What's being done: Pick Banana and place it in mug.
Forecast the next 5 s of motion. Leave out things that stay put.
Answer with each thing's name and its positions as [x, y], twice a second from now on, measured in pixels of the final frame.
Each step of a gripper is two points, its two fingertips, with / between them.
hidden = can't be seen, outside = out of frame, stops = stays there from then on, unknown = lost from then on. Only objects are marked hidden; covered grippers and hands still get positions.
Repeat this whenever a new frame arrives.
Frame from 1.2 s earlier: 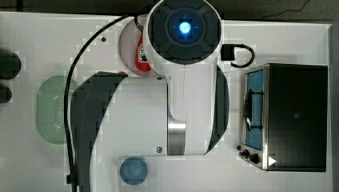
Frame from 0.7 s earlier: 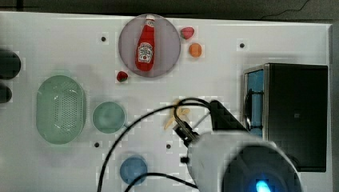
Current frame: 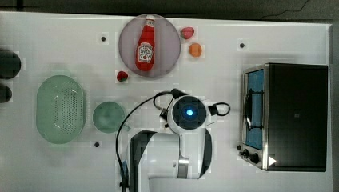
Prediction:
gripper: [192, 131]/[170, 119] [191, 121]/[168, 116] [184, 126]/[164, 123] [182, 120]/[174, 119] [187, 114]/[177, 112] [193, 116]/[181, 113] [177, 119]/[163, 117] [117, 134]/[105, 131] [103, 128]/[93, 124] [112, 126]/[103, 122] [112, 128]/[91, 116]

